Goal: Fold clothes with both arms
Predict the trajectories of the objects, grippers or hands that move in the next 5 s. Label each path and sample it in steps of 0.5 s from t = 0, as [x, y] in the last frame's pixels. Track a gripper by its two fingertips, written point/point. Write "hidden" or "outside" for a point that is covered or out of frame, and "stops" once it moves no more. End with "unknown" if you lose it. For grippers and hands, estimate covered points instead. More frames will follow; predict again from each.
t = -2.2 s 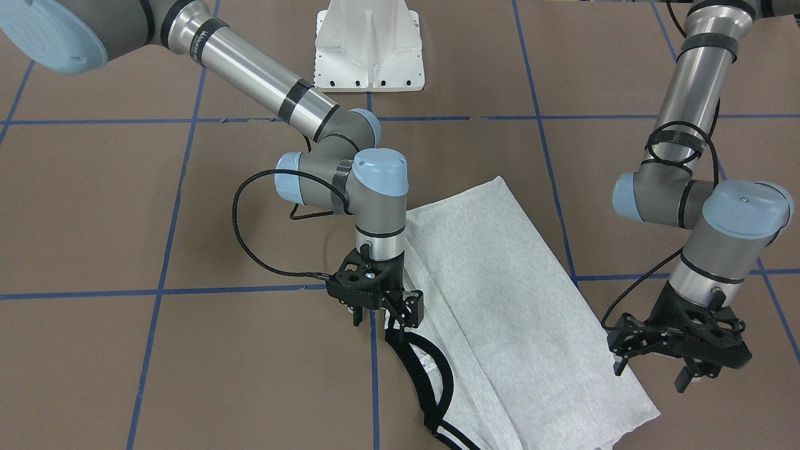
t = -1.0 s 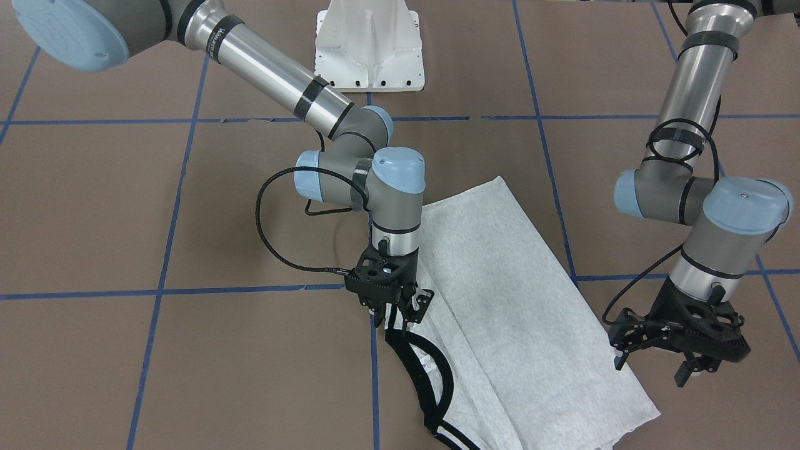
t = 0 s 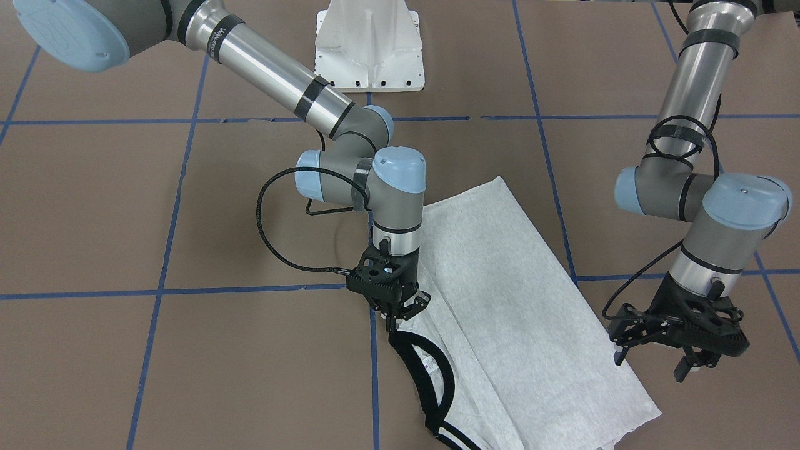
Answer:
grey T-shirt with black trim: [511, 334] [477, 313] [442, 293] [407, 272] [395, 271] stops
robot's left gripper: [675, 379]/[618, 363] [673, 377]/[617, 360] [673, 371]/[617, 355] [674, 370]/[618, 353] [673, 369]/[617, 353] [671, 369]/[615, 352] [670, 368]/[615, 351] [671, 368]/[615, 351] [670, 368]/[615, 351] [667, 366]/[612, 350] [663, 365]/[609, 349]
robot's right gripper: [393, 330]/[392, 330] [400, 309]/[398, 308] [372, 253]/[370, 253] [318, 210]/[316, 210] [302, 214]/[300, 213] [296, 220]/[293, 220] [329, 212]/[298, 210] [362, 193]/[319, 192] [352, 187]/[311, 187] [335, 185]/[294, 185] [283, 187]/[240, 186]

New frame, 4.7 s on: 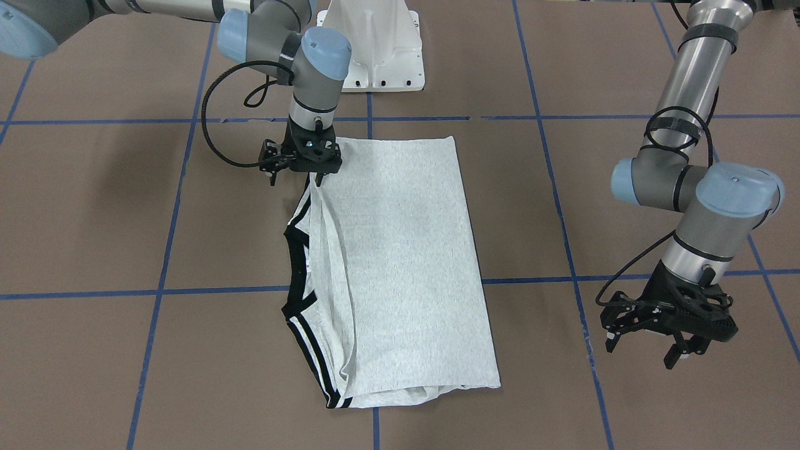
robot's left gripper: [664, 366]/[610, 350] [663, 365]/[608, 349] [641, 347]/[589, 332] [576, 250]/[535, 235] [519, 179]/[486, 168] [480, 154]/[456, 150] [464, 148]/[441, 146] [457, 144]/[436, 143] [454, 144]/[435, 144] [452, 145]/[434, 145] [445, 147]/[438, 147]
robot's right gripper: [314, 184]/[272, 184] [276, 191]/[233, 189] [311, 194]/[266, 196] [316, 168]/[275, 168] [325, 137]/[291, 136] [310, 133]/[282, 134] stops

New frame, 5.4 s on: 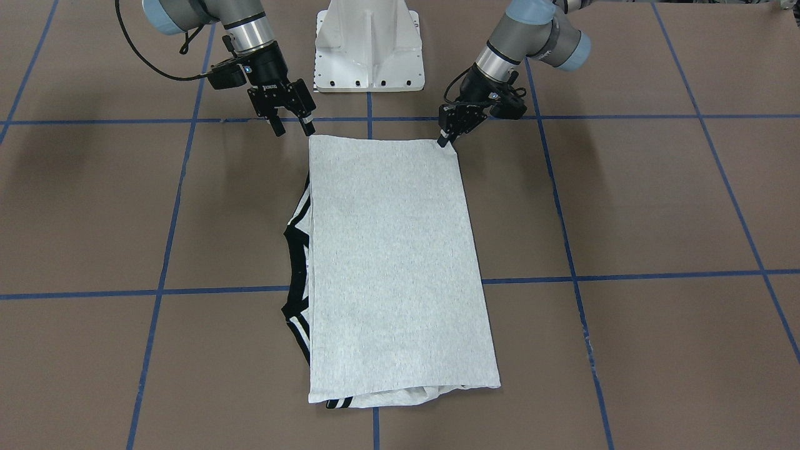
grey T-shirt with black trim: [391, 274] [391, 274] [391, 274] [391, 274] [391, 273] [389, 271] [389, 271] [389, 271] [387, 266] [381, 241] [373, 216]
robot's left gripper: [445, 147]/[439, 147] [443, 148]/[442, 148] [442, 148]/[441, 147] [442, 147]/[441, 147] [442, 148]/[441, 148] [442, 147]/[441, 147] [442, 148]/[441, 148] [441, 147]/[441, 147] [440, 147]/[439, 147] [427, 118]/[426, 117] [421, 58]/[419, 58]
robot's right gripper: [311, 136]/[284, 136] [330, 138]/[305, 135] [343, 150]/[321, 144] [341, 159]/[318, 151] [344, 152]/[322, 145] [345, 150]/[322, 142] [343, 154]/[323, 146] [349, 162]/[335, 156] [343, 161]/[340, 160] [338, 134]/[335, 133] [323, 61]/[320, 60]

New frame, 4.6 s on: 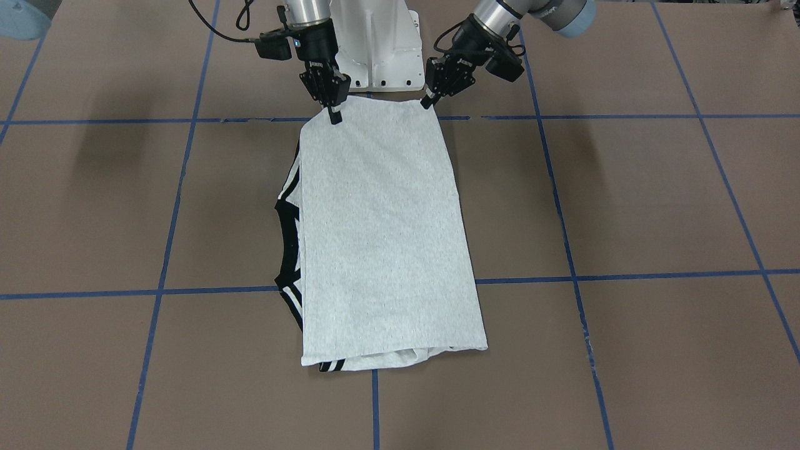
grey T-shirt with black trim: [380, 236] [371, 212] [363, 190] [363, 212] [364, 225] stops
robot's left gripper: [424, 107]/[423, 107] [420, 54]/[419, 54] [412, 95]/[411, 95] [432, 178]/[431, 178] [442, 216]/[441, 216] [460, 229]/[439, 228] [482, 228]/[439, 221] stops
robot's right gripper: [336, 121]/[333, 121] [322, 58]/[319, 58] [323, 114]/[319, 113] [320, 187]/[316, 186] [331, 227]/[328, 225] [336, 241]/[315, 232] [363, 218]/[325, 206] [362, 216]/[324, 205] [329, 293]/[288, 273] [284, 349]/[238, 326] [315, 317]/[272, 298]

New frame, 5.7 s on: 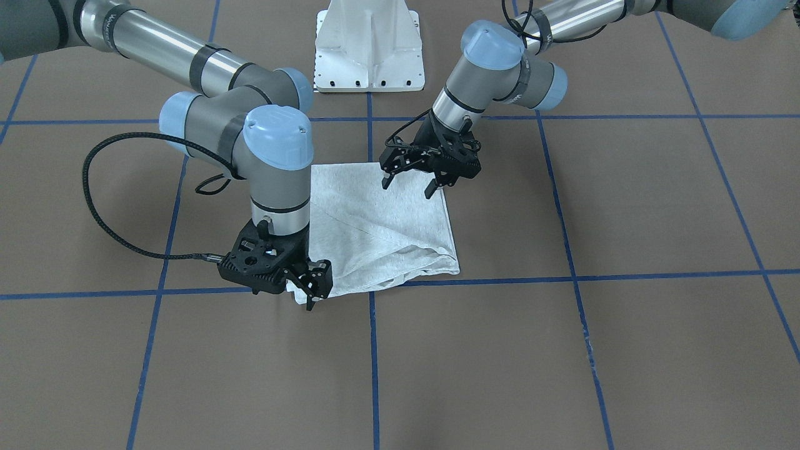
robot's left gripper: [424, 198]/[385, 189] [400, 216]/[362, 207] [405, 263]/[365, 258] [455, 319]/[414, 321] [491, 283]/[444, 277] [613, 206]/[558, 194] outside/[744, 157] outside/[795, 149] outside/[792, 137] outside/[792, 133] outside
robot's right gripper: [308, 306]/[260, 291] [285, 306]/[234, 294] [279, 304]/[228, 292] [276, 304]/[226, 293] [273, 290]/[221, 284] [156, 263]/[89, 268] outside outside outside stops

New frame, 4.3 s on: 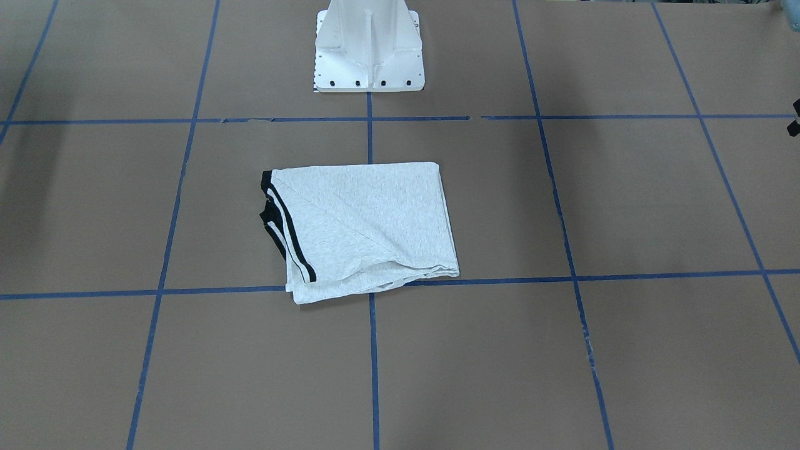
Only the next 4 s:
robot's left gripper: outside/[791, 134] outside/[796, 126] outside stops

